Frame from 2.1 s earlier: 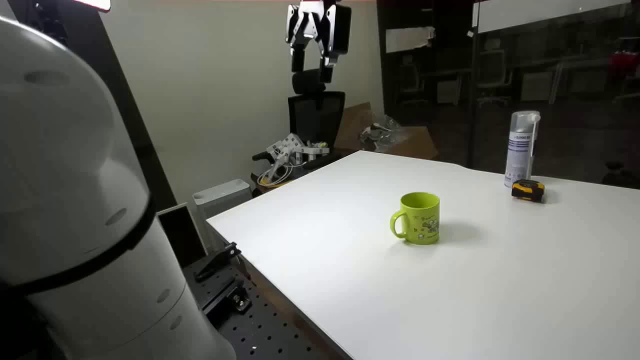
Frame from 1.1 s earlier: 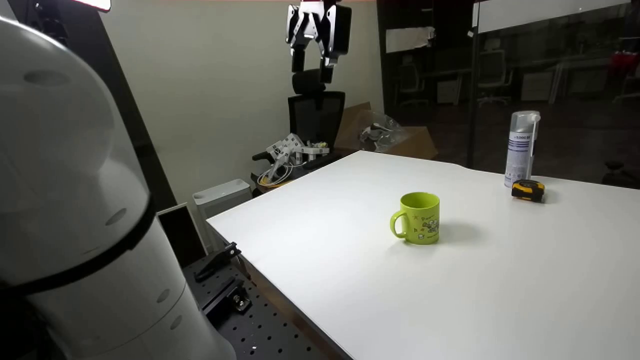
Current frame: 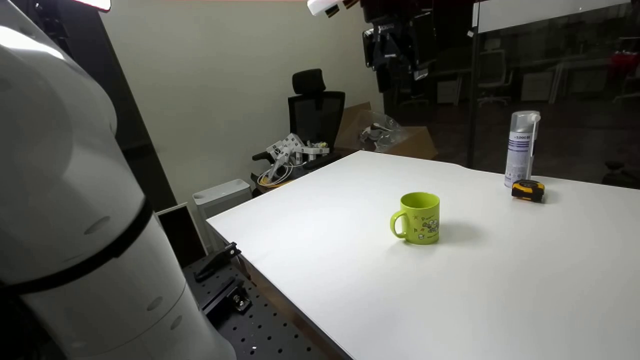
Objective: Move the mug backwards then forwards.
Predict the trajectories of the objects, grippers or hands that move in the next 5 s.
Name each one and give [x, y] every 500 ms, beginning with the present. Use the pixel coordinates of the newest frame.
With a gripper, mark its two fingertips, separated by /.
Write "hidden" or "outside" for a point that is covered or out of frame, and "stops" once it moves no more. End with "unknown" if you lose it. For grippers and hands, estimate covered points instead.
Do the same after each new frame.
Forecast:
green mug: [418, 218] [418, 218] [418, 218] [418, 218] [418, 218] [418, 218] [418, 218] [420, 217] [424, 216] [423, 216] [428, 207]
gripper: [419, 93]/[388, 90] [452, 133]/[420, 124] [463, 178]/[430, 167] [459, 180]/[425, 170] [450, 197]/[416, 186] [452, 215]/[417, 203] [464, 219]/[429, 207] [460, 223]/[438, 215] [445, 217]/[440, 215] [443, 215]/[439, 214] [442, 210]/[439, 209]

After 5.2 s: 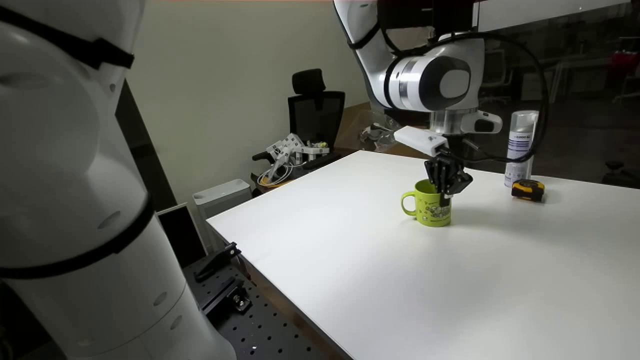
green mug: [431, 203] [441, 198] [452, 193] stops
gripper: [444, 205]/[442, 204] [457, 196]/[456, 194] [461, 192]/[460, 186] [455, 180]/[453, 168] [445, 164]/[443, 150] [426, 172]/[416, 161] [416, 168]/[400, 158] [429, 169]/[399, 166] [445, 164]/[412, 163] [482, 172]/[450, 170] [478, 171]/[450, 164]

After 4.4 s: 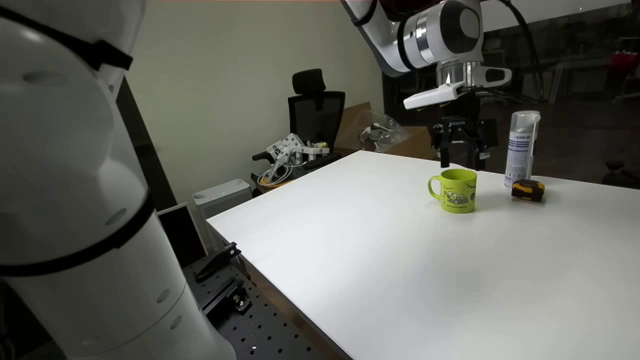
gripper: [478, 169]/[446, 166] [481, 173]/[451, 168] [475, 171]/[451, 160] [480, 177]/[455, 166] [492, 190]/[465, 178] [499, 191]/[471, 179] [500, 184]/[471, 174] [486, 187]/[472, 181] [467, 187]/[464, 186] stops

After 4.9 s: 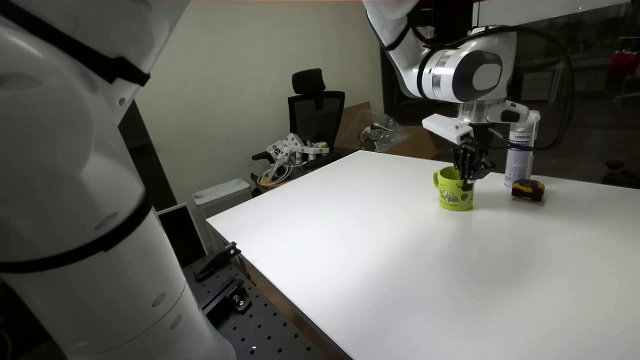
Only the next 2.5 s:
green mug: [455, 189] [441, 210] [427, 232] [408, 230] [402, 223] [402, 223]
gripper: [467, 190]/[465, 188] [457, 204]/[456, 201] [428, 231]/[429, 228] [392, 229]/[393, 213] [392, 235]/[393, 212] [392, 235]/[393, 212]

